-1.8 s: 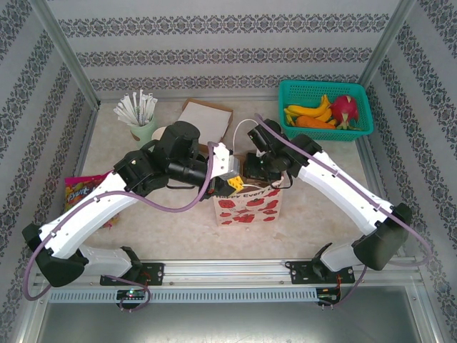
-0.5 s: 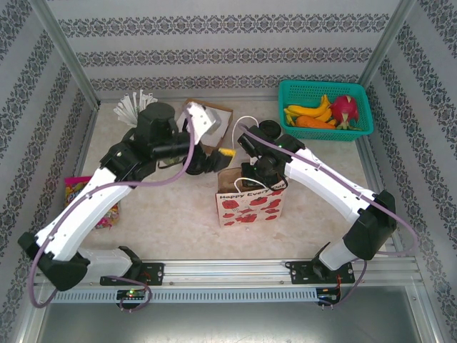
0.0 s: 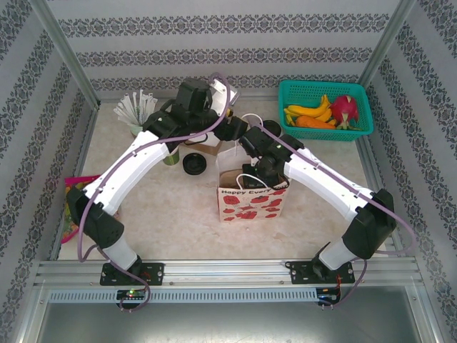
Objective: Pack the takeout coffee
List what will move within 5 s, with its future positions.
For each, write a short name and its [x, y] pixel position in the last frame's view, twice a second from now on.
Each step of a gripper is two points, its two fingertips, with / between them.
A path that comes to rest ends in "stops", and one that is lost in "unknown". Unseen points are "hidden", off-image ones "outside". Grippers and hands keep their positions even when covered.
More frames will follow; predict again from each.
paper gift bag with red print: [251, 184] [251, 183] [252, 182] [252, 180] [251, 180] [251, 179] [251, 177] [252, 174] [254, 174] [255, 178] [256, 183]
robot's left gripper: [232, 114]/[246, 125] [249, 123]/[249, 123] [245, 119]/[246, 119] [242, 119]/[248, 120] [217, 140]/[228, 159] [247, 169]/[250, 195] [251, 178]/[251, 178] [252, 178]/[252, 179] [252, 175]/[252, 176] [250, 178]/[250, 178] [246, 179]/[246, 179]
robot's right gripper: [249, 185]/[254, 185] [249, 186]/[254, 186] [251, 192]/[256, 192] [250, 197]/[254, 196] [249, 197]/[254, 197] [248, 197]/[252, 196] [246, 196]/[251, 196] [245, 198]/[254, 197] [243, 192]/[253, 191] [249, 201]/[250, 201] [246, 198]/[250, 196]

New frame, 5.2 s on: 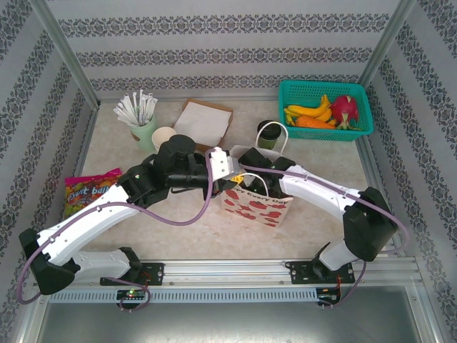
paper gift bag with red print: [257, 186] [257, 182] [256, 184] [256, 186] [257, 185] [258, 184] [254, 182] [247, 181] [240, 178] [236, 174] [234, 168]
brown cardboard cup carrier: hidden hidden hidden [252, 199] hidden hidden hidden hidden hidden [235, 188] [233, 180]
robot's left gripper: [243, 178]/[243, 178] [240, 177]/[240, 177] [234, 175]/[234, 176] [233, 172]/[233, 172] [235, 172]/[235, 172] [234, 164]/[234, 164] [230, 158]/[230, 159] [229, 158]/[229, 159] [208, 152]/[208, 152] [206, 151]/[206, 151] [196, 139]/[196, 140]
robot's right gripper: [246, 199]/[250, 196] [249, 204]/[253, 200] [249, 205]/[257, 197] [240, 182]/[252, 170] [260, 170]/[278, 157] [259, 174]/[274, 163] [275, 169]/[294, 158] [270, 164]/[278, 159] [260, 150]/[262, 148] [268, 155]/[269, 155] [257, 153]/[260, 153]

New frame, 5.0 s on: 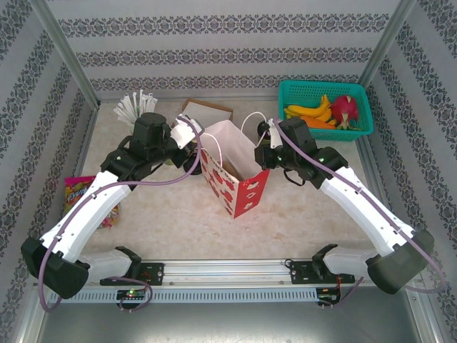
green coffee cup with black lid: [268, 135] [268, 135] [268, 135] [268, 135] [268, 135] [268, 134] [272, 141] [276, 149] [281, 159] [284, 175] [284, 177]
robot's left gripper: [195, 139]/[197, 140] [199, 137]/[210, 155] [183, 120]/[206, 138] [145, 128]/[170, 115] [148, 131]/[172, 115] [149, 132]/[174, 117] [147, 132]/[172, 117] [147, 132]/[173, 117] [158, 131]/[184, 120] stops
robot's right gripper: [257, 153]/[260, 153] [255, 157]/[274, 150] [286, 137]/[313, 138] [269, 135]/[292, 139] [261, 130]/[283, 132] [259, 129]/[282, 130] [258, 128]/[280, 128] [262, 133]/[282, 132] [272, 153]/[293, 154] [276, 172]/[298, 173] [273, 176]/[298, 177]

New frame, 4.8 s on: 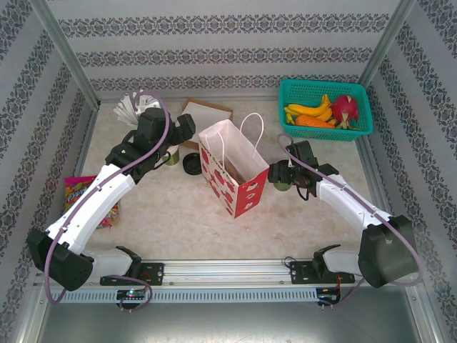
green coffee cup with black lid: [283, 177] [286, 177] [286, 177] [286, 177] [286, 177] [286, 177] [287, 177] [287, 177] [294, 180] [302, 180] [297, 166]
robot's left gripper: [161, 131]/[187, 121] [160, 130]/[187, 121] [161, 127]/[187, 118] [159, 131]/[186, 122] [158, 132]/[185, 124] [158, 132]/[185, 124] [158, 132]/[185, 124] [160, 129]/[187, 122] [191, 102]/[215, 111] [213, 119]/[222, 126] [222, 125]/[223, 126]
robot's right gripper: [274, 173]/[298, 174] [275, 172]/[300, 172] [277, 170]/[302, 172] [276, 170]/[301, 171] [276, 173]/[302, 173] [275, 175]/[300, 175] [274, 176]/[300, 175] [278, 176]/[299, 175] [284, 178]/[306, 176] [294, 181]/[319, 179] [289, 169]/[315, 166]

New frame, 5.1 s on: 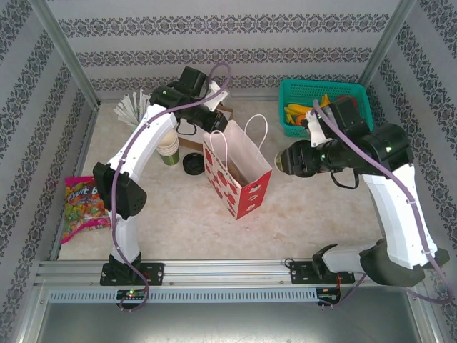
green coffee cup with black lid: [295, 161] [260, 150] [248, 150] [242, 155] [240, 159] [239, 163] [242, 170] [244, 171] [243, 171] [245, 176] [247, 182]
robot's left gripper: [223, 126]/[226, 128] [205, 114]/[227, 122] [199, 115]/[222, 119] [208, 126]/[222, 129] [208, 133]/[218, 136] [216, 133]/[217, 133] [218, 133]/[218, 133] [218, 137]/[218, 137] [221, 139]/[221, 139] [204, 127]/[218, 134] [192, 111]/[210, 116]
robot's right gripper: [287, 164]/[313, 160] [251, 155]/[276, 147] [237, 155]/[262, 147] [231, 159]/[255, 151] [232, 168]/[255, 160] [230, 162]/[254, 154] [233, 172]/[256, 164] [236, 173]/[259, 165] [233, 173]/[255, 165] [238, 185]/[260, 175] [240, 189]/[261, 178]

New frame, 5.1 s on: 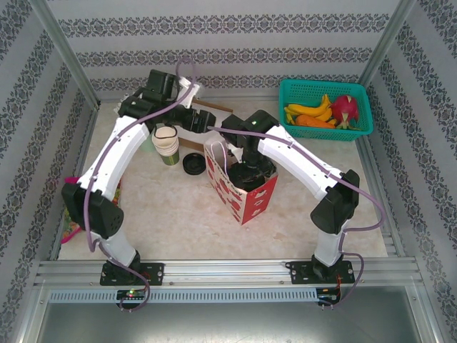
robot's left gripper: [199, 117]/[215, 123] [218, 128]/[226, 134] [223, 133]/[223, 133] stops

